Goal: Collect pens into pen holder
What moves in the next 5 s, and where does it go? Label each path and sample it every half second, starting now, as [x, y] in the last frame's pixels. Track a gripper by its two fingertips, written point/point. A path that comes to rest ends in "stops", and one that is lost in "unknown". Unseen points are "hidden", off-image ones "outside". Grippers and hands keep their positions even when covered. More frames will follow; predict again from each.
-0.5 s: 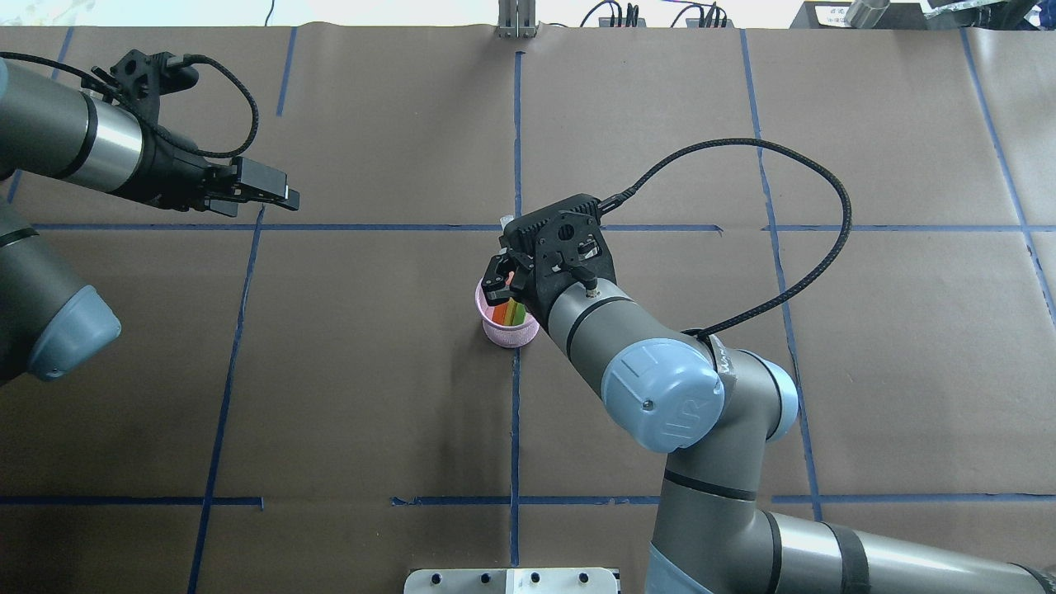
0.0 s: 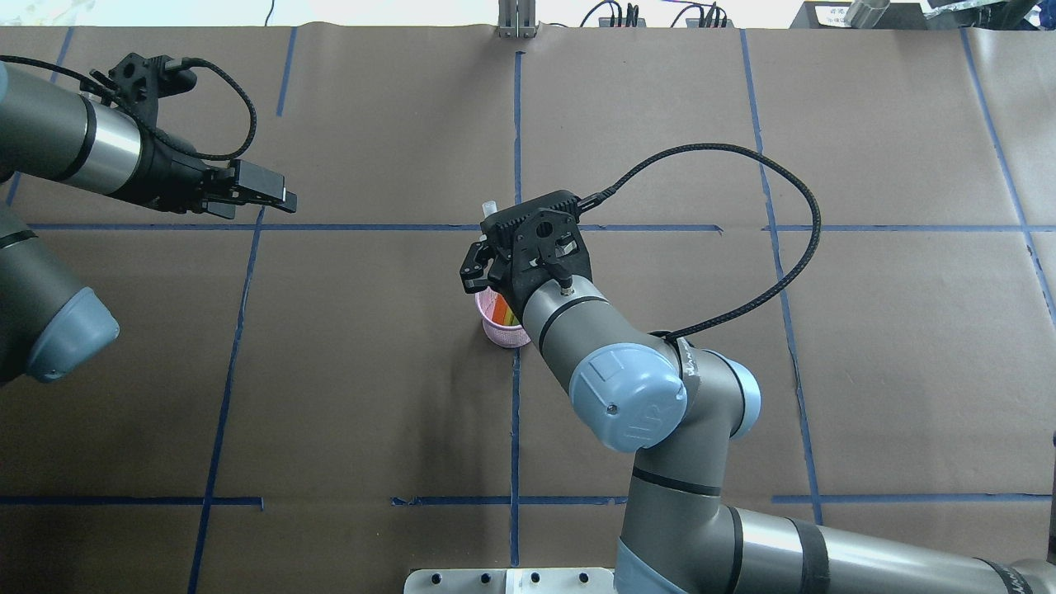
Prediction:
purple highlighter pen: [493, 241] [493, 261] [492, 281] [492, 301] stops
robot's left gripper: [237, 212]/[293, 206] [236, 213]/[293, 207] [236, 213]/[293, 207] [233, 213]/[290, 207] [160, 189]/[215, 185] [35, 151]/[96, 156] outside outside outside stops
robot's right gripper: [486, 228]/[498, 224] [484, 234]/[496, 230] [477, 243]/[505, 233] [453, 241]/[521, 214] [517, 193]/[586, 168] [699, 153]/[772, 135] [912, 164]/[987, 139] outside outside outside outside

